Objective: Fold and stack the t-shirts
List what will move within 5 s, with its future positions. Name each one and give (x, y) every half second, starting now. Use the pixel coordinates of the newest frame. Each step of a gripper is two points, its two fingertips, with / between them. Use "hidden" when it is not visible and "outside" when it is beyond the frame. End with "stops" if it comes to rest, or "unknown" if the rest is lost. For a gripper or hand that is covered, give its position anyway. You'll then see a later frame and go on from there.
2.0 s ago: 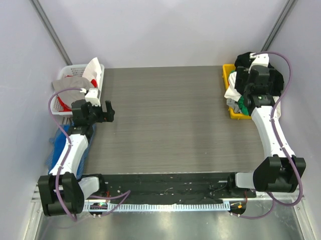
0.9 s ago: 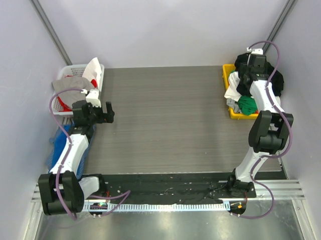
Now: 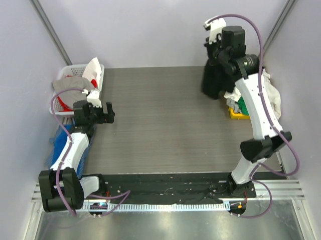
black t-shirt: (222, 71) (194, 96) (168, 120) (175, 119) (177, 119) stops
robot's left gripper: (97, 112)/(114, 113) (97, 112)/(113, 114) (96, 111)/(113, 113) (97, 111)/(114, 113) (98, 111)/(115, 114) (101, 114)/(117, 117) (102, 115)/(117, 118) stops
robot's right gripper: (210, 53)/(210, 53) (186, 75)/(186, 75) (188, 90)/(188, 90) (211, 90)/(211, 90) (197, 105)/(207, 97) (177, 133)/(185, 121) (173, 150)/(178, 139) (167, 157)/(170, 147) (165, 155)/(168, 148) (167, 139)/(167, 139) (193, 84)/(193, 84)

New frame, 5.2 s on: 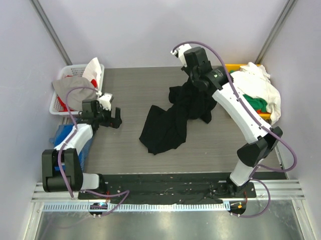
black t-shirt: (177, 116) (181, 111) (182, 109) (184, 108) (186, 107) (186, 107) (184, 105) (179, 101) (179, 98) (182, 96) (184, 98)
robot's left gripper: (107, 118)/(122, 121) (116, 118)/(130, 123) (143, 122)/(152, 133) (148, 134)/(155, 146) (152, 134)/(156, 142) (151, 130)/(151, 130) (139, 109)/(139, 109) (133, 96)/(133, 96) (123, 73)/(124, 73) (127, 84)/(127, 84) (134, 91)/(134, 91)
robot's right gripper: (201, 71)/(201, 71) (216, 41)/(216, 41) (217, 40)/(217, 40) (224, 34)/(224, 34) (224, 41)/(224, 41) (228, 50)/(228, 50) (232, 50)/(232, 50) (233, 51)/(233, 51) (235, 57)/(235, 57) (255, 50)/(255, 50) (242, 51)/(242, 51)

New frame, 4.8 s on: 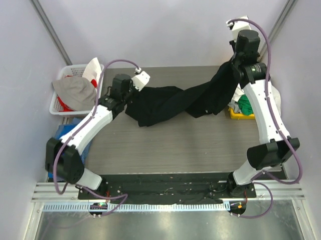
black t-shirt: (185, 98) (182, 98) (180, 99) (180, 101) (180, 101) (180, 101) (180, 101) (181, 99) (177, 91) (175, 79) (188, 88)
robot's left gripper: (130, 90)/(130, 90) (132, 87)/(132, 87) (122, 88)/(134, 97) (134, 107)/(142, 115) (137, 115)/(143, 121) (138, 118)/(141, 122) (139, 120)/(139, 120) (136, 102)/(136, 102) (112, 65)/(112, 65) (105, 49)/(105, 49) (107, 63)/(107, 63)
robot's right gripper: (250, 47)/(250, 47) (242, 55)/(242, 55) (238, 66)/(238, 66) (233, 77)/(233, 77) (233, 78)/(233, 78) (233, 81)/(233, 81) (233, 82)/(233, 82) (237, 75)/(237, 75) (246, 56)/(246, 56) (260, 24)/(260, 24) (265, 36)/(265, 36)

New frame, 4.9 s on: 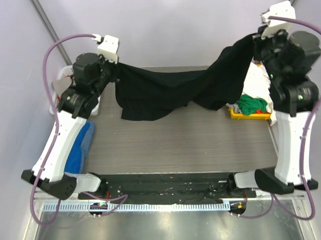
black t-shirt: (187, 86) (190, 93) (183, 89) (184, 63) (187, 71) (182, 91) (173, 66) (172, 46) (183, 76) (178, 63) (173, 49)
robot's left gripper: (116, 63)/(116, 63) (89, 58)/(89, 58) (93, 44)/(93, 44) (79, 39)/(79, 39) (45, 47)/(45, 47) (62, 41)/(62, 41) (85, 35)/(85, 35) (73, 32)/(73, 32) (87, 78)/(87, 78) (91, 68)/(91, 68) (86, 28)/(86, 28)
robot's right gripper: (259, 34)/(259, 34) (286, 27)/(286, 27) (278, 7)/(278, 7) (291, 8)/(291, 8) outside outside (269, 5)/(269, 5) outside (268, 55)/(268, 55) (254, 55)/(254, 55) (270, 3)/(270, 3)

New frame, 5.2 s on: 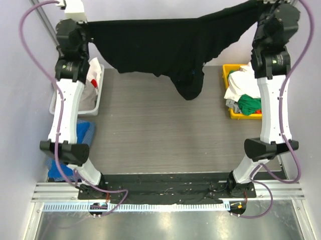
black t-shirt: (172, 45) (179, 58) (176, 57) (174, 52) (181, 49) (177, 66) (171, 56) (170, 31) (179, 82) (174, 80) (173, 49)
robot's left gripper: (78, 24)/(78, 24) (74, 30)/(74, 30) (79, 23)/(79, 23) (81, 22)/(82, 22) (80, 38)/(80, 38) (80, 43)/(80, 43) (84, 28)/(84, 28) (58, 3)/(58, 3) (91, 73)/(91, 73) (89, 65)/(89, 65) (87, 22)/(87, 22)
robot's right gripper: outside outside outside outside outside outside outside outside (270, 26)/(270, 26) (261, 45)/(261, 45) outside

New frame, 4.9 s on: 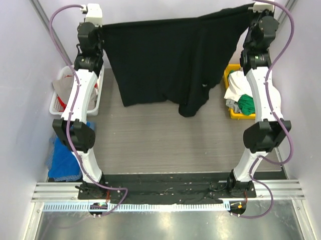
black t-shirt: (175, 59) (168, 26) (171, 79) (170, 103) (170, 102) (170, 65) (178, 56) (181, 68) (175, 88) (168, 102) (166, 114)
robot's left gripper: (90, 28)/(90, 28) (63, 1)/(63, 1) (91, 68)/(91, 68) (87, 83)/(88, 83) (86, 83)/(86, 83) (88, 26)/(88, 26) outside (104, 79)/(104, 79) (105, 92)/(105, 92) (108, 125)/(108, 125) (104, 147)/(104, 147)
robot's right gripper: (270, 4)/(270, 4) outside (279, 31)/(279, 31) (259, 84)/(259, 84) (261, 85)/(261, 85) (267, 20)/(267, 20) outside (255, 45)/(255, 45) (250, 78)/(250, 78) (236, 116)/(236, 116) (235, 140)/(235, 140)

